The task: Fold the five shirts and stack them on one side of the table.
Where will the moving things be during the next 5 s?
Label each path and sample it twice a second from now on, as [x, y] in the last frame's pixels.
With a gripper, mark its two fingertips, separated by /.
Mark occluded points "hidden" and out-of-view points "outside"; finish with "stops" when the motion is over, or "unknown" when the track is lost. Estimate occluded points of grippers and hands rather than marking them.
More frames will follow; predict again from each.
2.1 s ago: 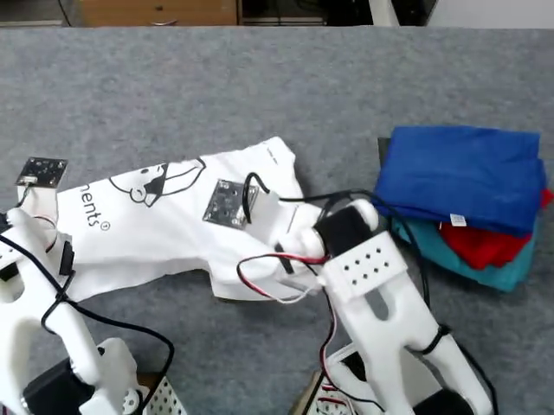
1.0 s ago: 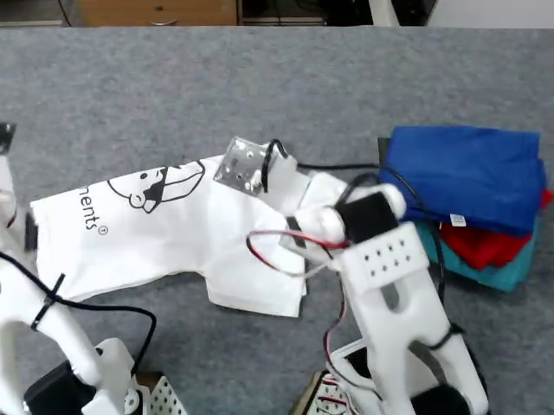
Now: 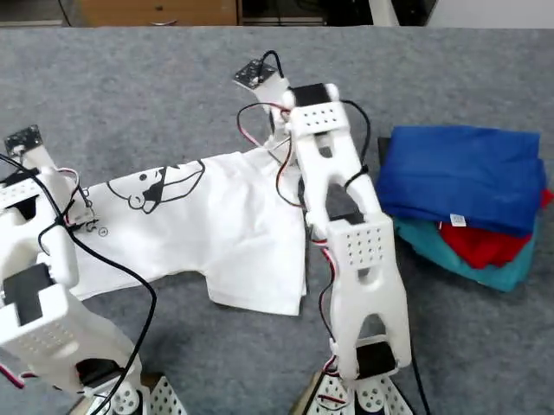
left gripper: [85, 220]/[66, 227] [79, 221]/[67, 227] [76, 219]/[65, 224] [76, 215]/[61, 220] [76, 210]/[56, 216] [69, 252]/[54, 264] [71, 261]/[58, 273] [71, 261]/[58, 273] [72, 262]/[59, 275] [70, 264]/[57, 276] [62, 266]/[50, 278]
right gripper: [279, 161]/[294, 151] [265, 157]/[276, 150] [262, 154]/[272, 148] [266, 152]/[277, 144] [269, 150]/[282, 141] [264, 238]/[268, 220] [260, 316]/[258, 292] [247, 312]/[244, 292] [238, 291]/[237, 280] [229, 270]/[229, 261] [220, 216]/[218, 208]

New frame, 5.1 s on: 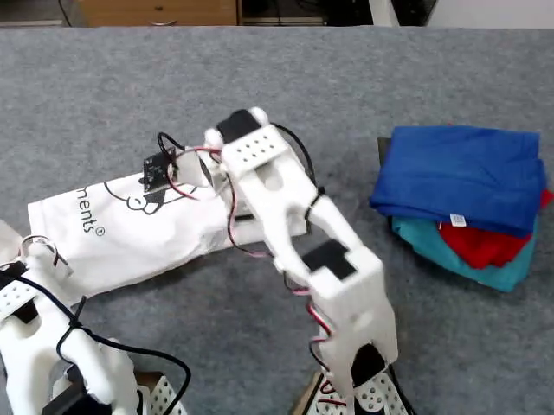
white printed T-shirt: [165, 219] [163, 217] [163, 217] [163, 217] [163, 217] [163, 217] [161, 217] [137, 223] [111, 229] [128, 223] [162, 212]
left gripper: [61, 266]/[48, 278] [61, 266]/[48, 278] [61, 266]/[48, 278] [52, 252]/[37, 266] [48, 237]/[23, 253] [59, 245]/[32, 258] [59, 250]/[43, 258] [32, 260]/[27, 266] [20, 257]/[18, 262] [69, 218]/[61, 220] [173, 203]/[165, 202]
right gripper: [218, 204]/[216, 195] [205, 183]/[201, 173] [209, 163]/[206, 146] [234, 153]/[236, 134] [256, 163]/[262, 145] [258, 164]/[265, 147] [261, 163]/[268, 146] [262, 163]/[270, 146] [273, 173]/[281, 159] [300, 188]/[312, 179] [306, 199]/[316, 190]

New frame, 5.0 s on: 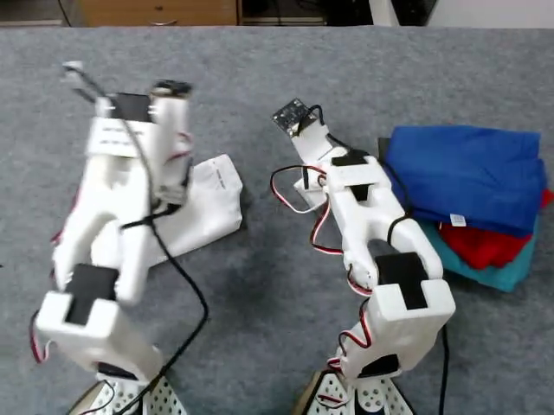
white printed T-shirt: [162, 212] [171, 212] [177, 210] [176, 210] [176, 210] [176, 210] [176, 210] [177, 210] [182, 210] stops
left gripper: [173, 203]/[165, 202] [206, 188]/[198, 187] [232, 180]/[223, 177] [224, 176]/[197, 174] [66, 168]/[42, 176] [45, 187]/[26, 198] [25, 206]/[10, 219] [10, 220]/[0, 233] [12, 216]/[0, 230] [66, 187]/[48, 195] [112, 181]/[96, 185]
right gripper: [306, 199]/[316, 190] [306, 199]/[316, 190] [306, 199]/[316, 190] [306, 199]/[316, 190] [270, 172]/[280, 158] [231, 181]/[239, 169] [191, 190]/[197, 180] [175, 200]/[180, 191] [210, 209]/[216, 201] [238, 203]/[245, 195] [243, 210]/[250, 201]

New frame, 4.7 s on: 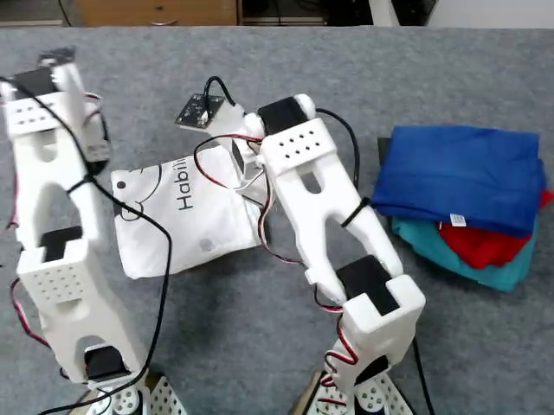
white printed T-shirt: [184, 210] [183, 210] [181, 210] [179, 210] [177, 210] [177, 211] [177, 212] [181, 213] [207, 202] [331, 164] [431, 169]
left gripper: [100, 169]/[80, 175] [120, 189]/[107, 192] [114, 201]/[104, 205] [67, 204]/[55, 210] [21, 206]/[7, 214] outside outside outside outside outside [50, 230]/[37, 237]
right gripper: [245, 197]/[252, 188] [242, 218]/[249, 210] [239, 232]/[249, 223] [238, 234]/[253, 224] [236, 236]/[258, 224] [213, 227]/[237, 217] [189, 219]/[216, 211] [194, 216]/[204, 213] [232, 188]/[241, 185] [354, 149]/[363, 148] [464, 156]/[472, 160]

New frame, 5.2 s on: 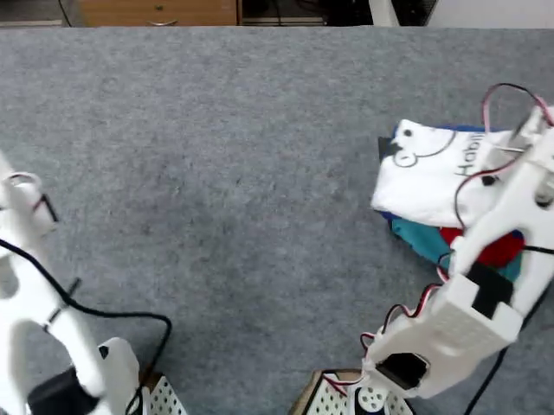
white printed T-shirt: [459, 179] [467, 187] [476, 195] stops
left gripper: [50, 230]/[37, 237] [94, 242]/[82, 246] [138, 253]/[126, 254] [134, 276]/[122, 278] [126, 297]/[115, 302] [124, 311]/[113, 317] stops
right gripper: [500, 169]/[507, 174] [517, 179]/[527, 190] [533, 190]/[547, 206] [432, 217]/[451, 222] [366, 277]/[382, 274] [351, 303]/[364, 299] [348, 312]/[359, 308] stops

